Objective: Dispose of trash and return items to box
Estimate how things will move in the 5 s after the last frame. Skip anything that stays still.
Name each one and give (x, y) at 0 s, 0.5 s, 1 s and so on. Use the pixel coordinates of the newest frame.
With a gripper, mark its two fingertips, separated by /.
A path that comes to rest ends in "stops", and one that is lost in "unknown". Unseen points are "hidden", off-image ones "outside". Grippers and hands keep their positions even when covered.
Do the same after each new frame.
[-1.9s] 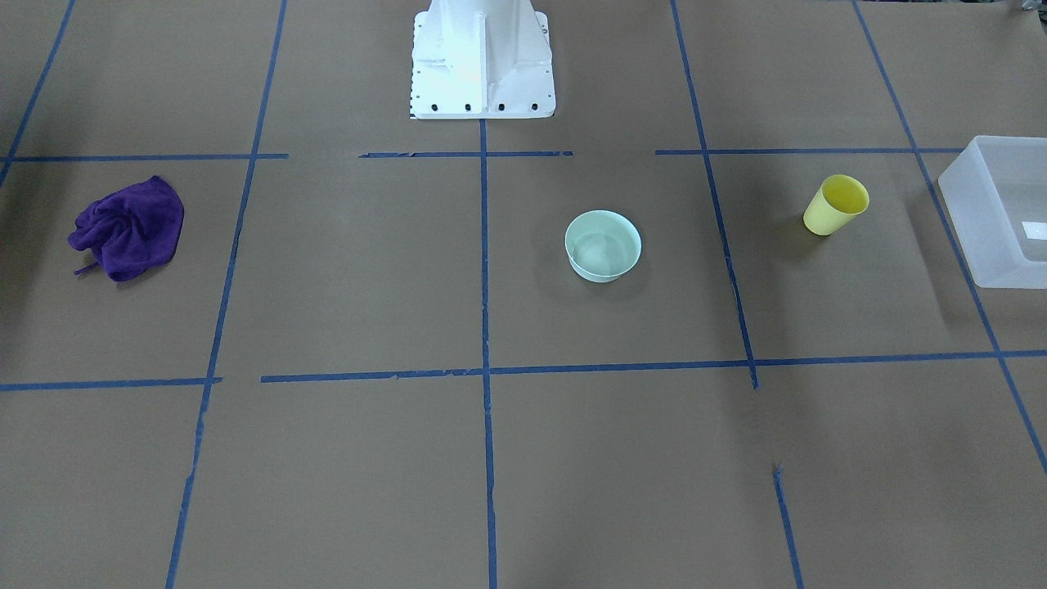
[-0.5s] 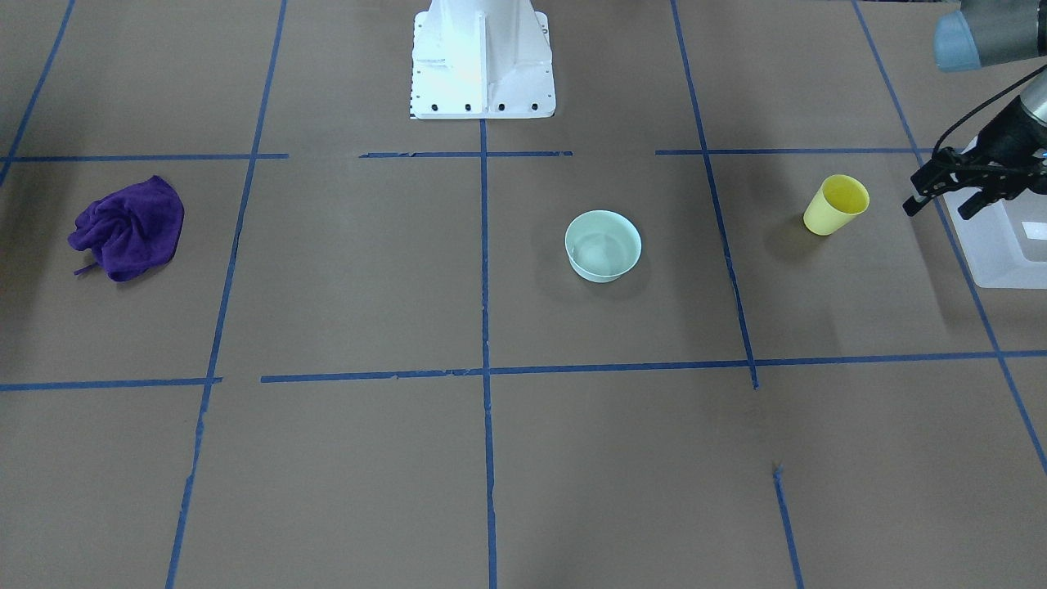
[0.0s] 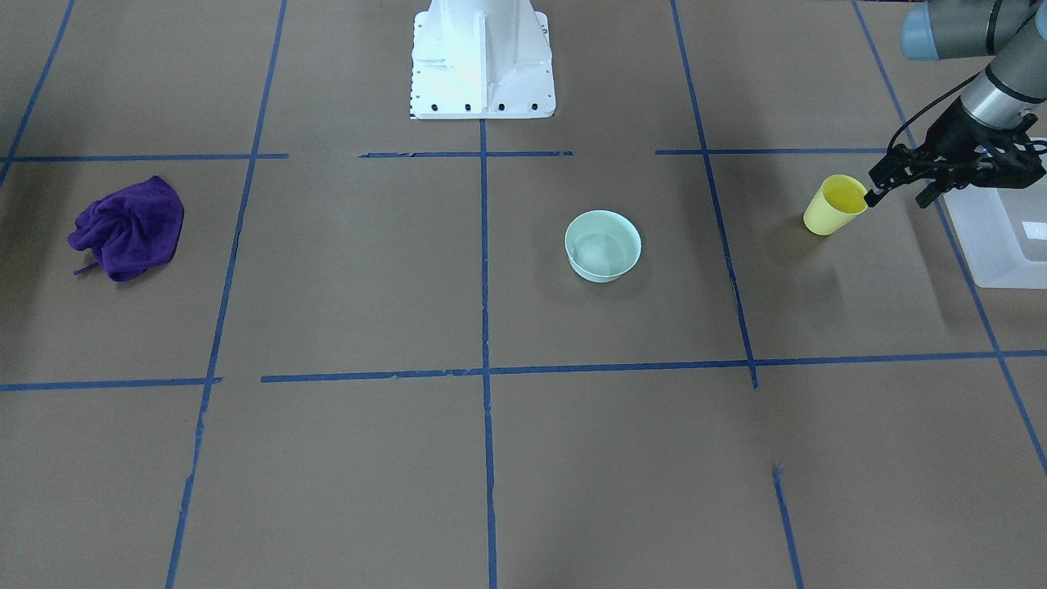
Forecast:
yellow cup: (834, 205) (834, 205) (834, 205) (834, 205) (845, 203) (871, 199) hidden hidden hidden hidden hidden
robot's left gripper: (911, 203)/(863, 202) (893, 200)/(846, 198) (883, 199)/(838, 198) (863, 203)/(845, 202) (853, 199)/(852, 199) (886, 194)/(884, 194) (1004, 210)/(1002, 210) outside outside outside outside
robot's right gripper: outside outside outside outside outside outside outside (74, 228)/(16, 232) (140, 206)/(82, 210) (149, 204)/(91, 208) (143, 211)/(110, 213)

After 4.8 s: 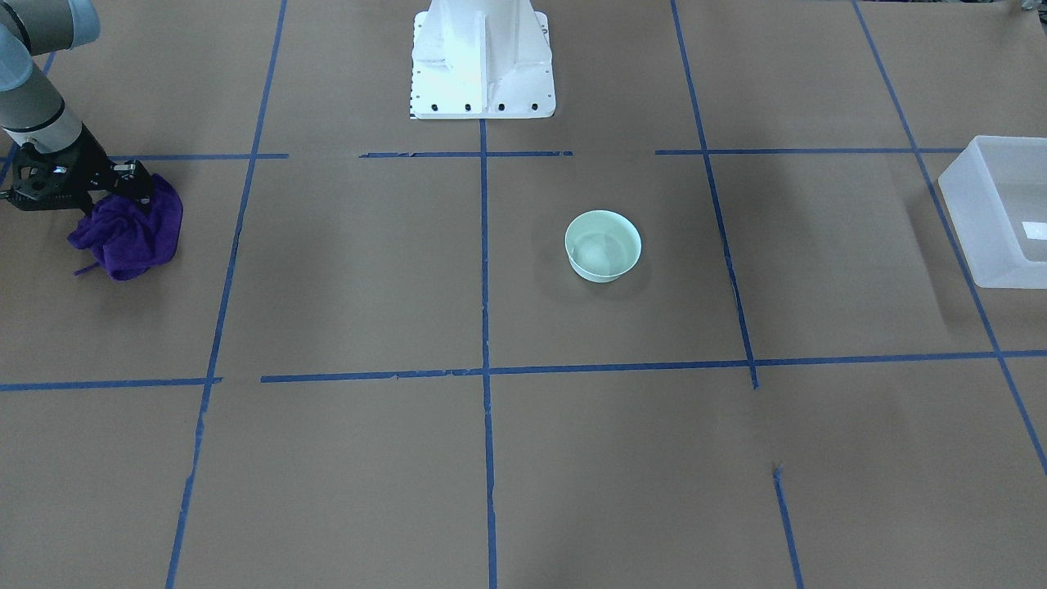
purple cloth: (129, 227) (115, 228) (97, 228) (45, 214) (3, 203) hidden hidden hidden hidden hidden hidden
robot's left gripper: outside outside outside outside outside outside outside/(1037, 198) outside outside (1022, 219)/(955, 211) (861, 227)/(805, 220)
robot's right gripper: (150, 208)/(98, 211) (136, 210)/(125, 211) (108, 202)/(99, 202) (56, 183)/(46, 183) outside outside outside outside outside outside outside

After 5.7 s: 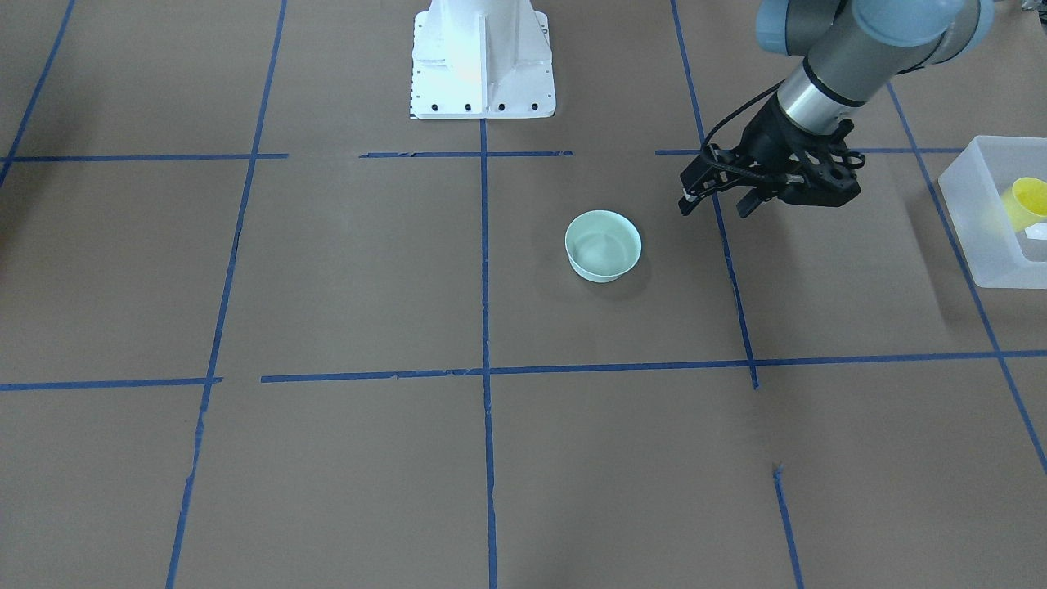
pale green bowl: (602, 245) (602, 245) (602, 245) (602, 243) (601, 240) (619, 239) (669, 244) (748, 254) (860, 268) (990, 261) hidden
robot's left gripper: (736, 214)/(683, 211) (689, 214)/(638, 218) (660, 218)/(611, 225) (653, 232)/(611, 240) (640, 240)/(626, 243) (637, 232)/(635, 232) (703, 241)/(701, 241) (787, 254)/(786, 254) (895, 272)/(893, 272) (1043, 270)/(1041, 270) outside

